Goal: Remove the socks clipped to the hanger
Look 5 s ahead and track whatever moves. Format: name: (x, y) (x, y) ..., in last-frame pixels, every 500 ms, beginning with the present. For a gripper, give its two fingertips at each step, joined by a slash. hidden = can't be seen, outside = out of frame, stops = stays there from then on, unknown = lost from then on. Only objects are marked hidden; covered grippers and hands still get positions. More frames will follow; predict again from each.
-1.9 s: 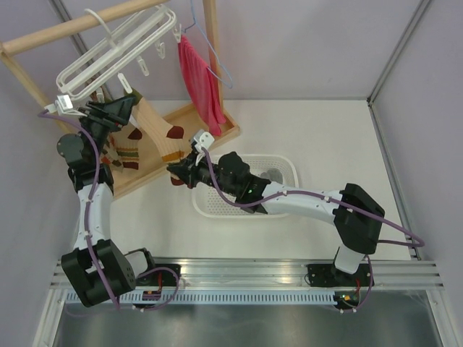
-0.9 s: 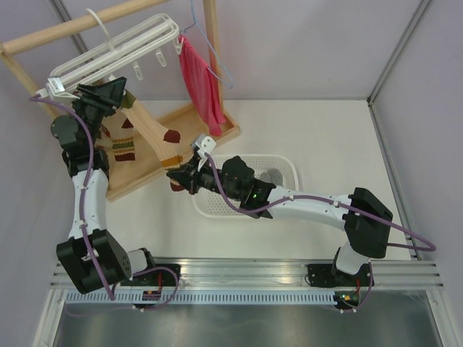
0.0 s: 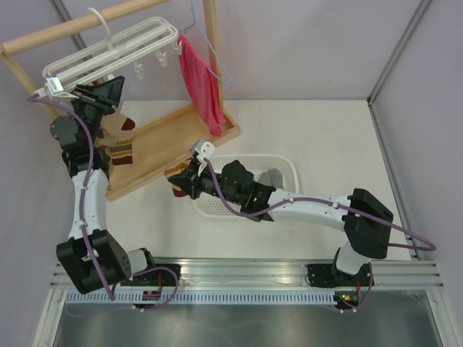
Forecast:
white clip hanger: (111, 54) (121, 52) stops
tan striped sock A: (180, 179) (202, 184) (236, 176) (260, 177) (260, 186) (258, 189) stops
tan striped sock B: (117, 130) (128, 135) (117, 129) (117, 126) (118, 126) (113, 126) (121, 126) (116, 125) (120, 125) stops
argyle sock A: (103, 119) (111, 118) (104, 106) (107, 99) (110, 100) (108, 101) (114, 100) (109, 100) (113, 100) stops
argyle sock B: (91, 134) (102, 137) (94, 133) (94, 129) (95, 129) (90, 128) (95, 128) stops
robot's left gripper: (118, 79)/(122, 76) (119, 106)/(132, 99) (134, 140)/(159, 138) (127, 151)/(155, 148) (127, 153)/(155, 149) (121, 156)/(149, 150) (111, 160)/(137, 150) (119, 152)/(144, 143) (115, 149)/(139, 138) (118, 135)/(141, 125) (120, 136)/(141, 127)
robot's right gripper: (170, 177)/(170, 177) (192, 173)/(192, 173) (250, 157)/(250, 157) (255, 170)/(255, 170) (249, 179)/(272, 175) (257, 174)/(280, 170) (268, 165)/(289, 164) (269, 164)/(288, 163) stops

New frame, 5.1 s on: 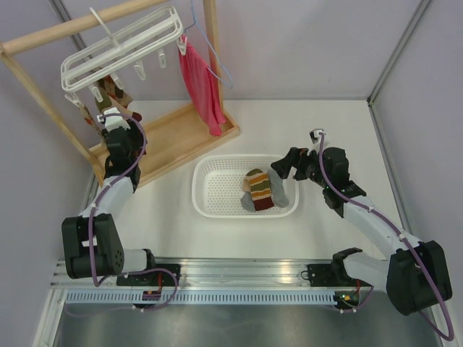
tan striped sock B: (122, 124) (121, 124) (123, 127) (136, 134) (144, 139) (148, 141) (150, 142) (149, 143) (155, 145) (162, 146) (164, 146)
argyle sock A: (116, 100) (113, 99) (115, 105) (116, 102) (114, 102) (110, 107) (107, 110) (108, 110) (108, 114) (117, 130) (114, 133)
argyle sock B: (95, 127) (95, 128) (86, 124) (91, 124) (95, 127) (99, 132) (102, 135) (100, 134) (100, 133) (108, 139) (109, 138)
robot's left gripper: (123, 134)/(138, 129) (132, 131)/(132, 131) (132, 131)/(132, 131) (148, 143)/(148, 143) (161, 148)/(161, 148) (166, 150)/(166, 150) (167, 151)/(167, 151) (152, 157)/(171, 151) (125, 147)/(148, 137) (112, 123)/(137, 113) (104, 108)/(127, 98)
robot's right gripper: (272, 164)/(290, 163) (272, 164)/(290, 162) (272, 165)/(290, 163) (247, 166)/(264, 159) (192, 174)/(205, 159) (170, 173)/(183, 156) (168, 169)/(171, 166) (169, 168)/(169, 168) (178, 172)/(178, 172) (185, 175)/(185, 175) (188, 173)/(188, 173)

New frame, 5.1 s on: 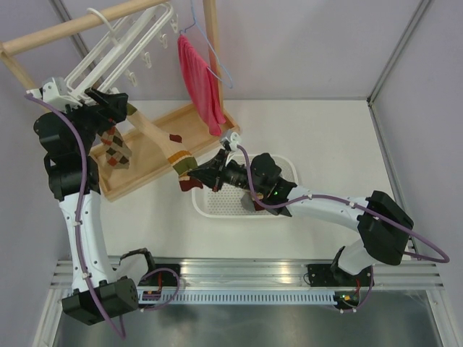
tan striped sock B: (164, 145) (165, 146) (169, 154) (198, 193) (217, 186) (246, 172) (239, 183) (236, 189) (239, 187) stops
argyle sock A: (112, 132) (119, 136) (113, 129) (114, 132) (115, 111) (116, 103) (125, 96) (112, 104) stops
argyle sock B: (108, 137) (109, 138) (108, 135) (102, 134) (91, 121) (85, 116) (96, 113) (83, 117) (93, 120) (90, 123) (91, 124)
robot's left gripper: (103, 104)/(125, 94) (108, 100)/(126, 91) (117, 95)/(121, 93) (119, 91)/(120, 90) (118, 122)/(135, 110) (129, 148)/(150, 140) (129, 151)/(150, 143) (129, 153)/(151, 145) (128, 155)/(149, 146) (110, 159)/(131, 144) (101, 156)/(123, 141)
robot's right gripper: (188, 172)/(188, 172) (189, 175)/(189, 175) (188, 176)/(188, 176) (187, 179)/(187, 179) (208, 176)/(208, 176) (246, 160)/(246, 160) (232, 176)/(232, 176) (224, 194)/(234, 188) (227, 180)/(248, 170) (247, 151)/(269, 145) (246, 157)/(262, 154)

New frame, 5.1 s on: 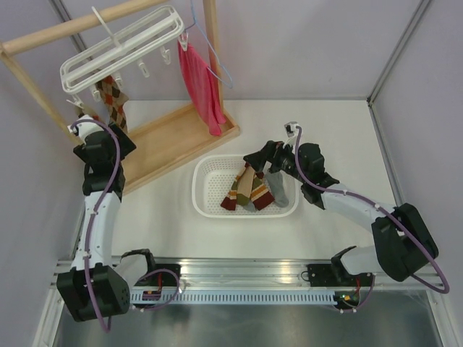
white clip hanger: (122, 50) (118, 52) (118, 52) (117, 54) (116, 54) (114, 56) (115, 56) (116, 54) stops
argyle sock A: (114, 103) (109, 105) (113, 112) (120, 123) (129, 131) (136, 146) (139, 147) (145, 150) (154, 153) (158, 154) (159, 155)
argyle sock B: (91, 124) (85, 125) (86, 126) (88, 128) hidden (101, 125) (103, 127) (110, 130) (117, 134) (118, 139) (121, 135)
robot's left gripper: (101, 154)/(123, 138) (105, 139)/(112, 133) (109, 133)/(109, 133) (127, 131)/(127, 131) (144, 144)/(144, 144) (153, 152)/(153, 152) (158, 154)/(158, 154) (151, 159)/(168, 154) (134, 163)/(157, 154) (99, 129)/(127, 117) (98, 126)/(125, 112)
robot's right gripper: (245, 157)/(261, 154) (242, 156)/(256, 153) (240, 157)/(254, 154) (217, 173)/(230, 164) (186, 190)/(200, 175) (167, 179)/(185, 160) (170, 179)/(181, 165) (170, 177)/(170, 177) (180, 179)/(180, 179) (185, 184)/(185, 184) (184, 188)/(184, 188)

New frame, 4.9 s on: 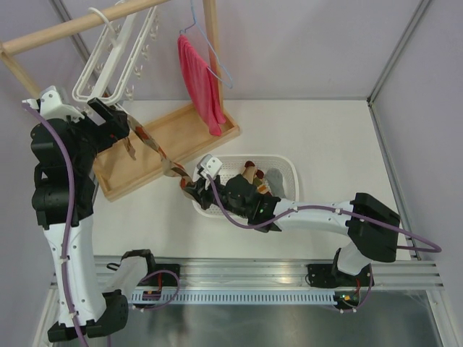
argyle sock A: (159, 155) (158, 155) (154, 156) (155, 157) (156, 158) (154, 159) (154, 165) (151, 168) stops
argyle sock B: (122, 134) (114, 140) (121, 137) (118, 138) (121, 140) (120, 138) (125, 138) stops
robot's left gripper: (96, 126)/(124, 112) (103, 117)/(127, 101) (115, 113)/(128, 103) (121, 108)/(123, 106) (110, 119)/(132, 102) (107, 121)/(129, 104) (110, 115)/(132, 99) (112, 120)/(138, 105) (113, 119)/(140, 106) (110, 116)/(137, 103) (118, 113)/(132, 106)
robot's right gripper: (185, 187)/(185, 187) (182, 192)/(182, 192) (177, 197)/(177, 197) (176, 199)/(176, 199) (177, 198)/(177, 198) (177, 201)/(177, 201) (176, 206)/(176, 206) (170, 207)/(170, 207) (168, 208)/(168, 208) stops

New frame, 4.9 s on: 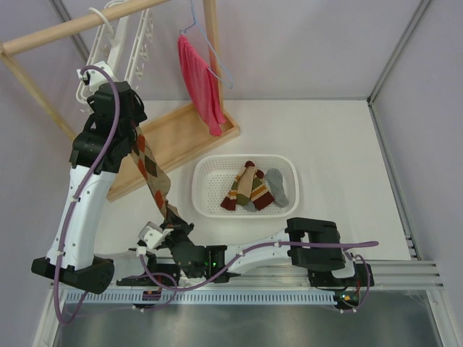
argyle sock A: (150, 168) (150, 168) (151, 169) (154, 171) (153, 171) (152, 172) (151, 172) (154, 179) (175, 219) (187, 208) (198, 197)
argyle sock B: (125, 138) (125, 139) (124, 139) (126, 137) hidden (118, 132) (118, 132) (118, 132) (119, 129) (119, 123) (119, 117)
robot's left gripper: (117, 114)/(134, 106) (121, 110)/(125, 109) (116, 113)/(130, 107) (105, 119)/(136, 105) (114, 122)/(146, 111) (116, 114)/(147, 103) (109, 109)/(138, 99) (111, 111)/(128, 105) (119, 109)/(120, 109) (121, 130)/(153, 124) (151, 147)/(179, 149)
robot's right gripper: (167, 210)/(167, 210) (167, 210)/(167, 210) (167, 210)/(167, 210) (173, 208)/(173, 208) (172, 209)/(172, 209) (170, 210)/(170, 210) (169, 212)/(169, 212) (170, 211)/(170, 211) (169, 215)/(169, 215) (171, 212)/(171, 212) (202, 183)/(202, 183)

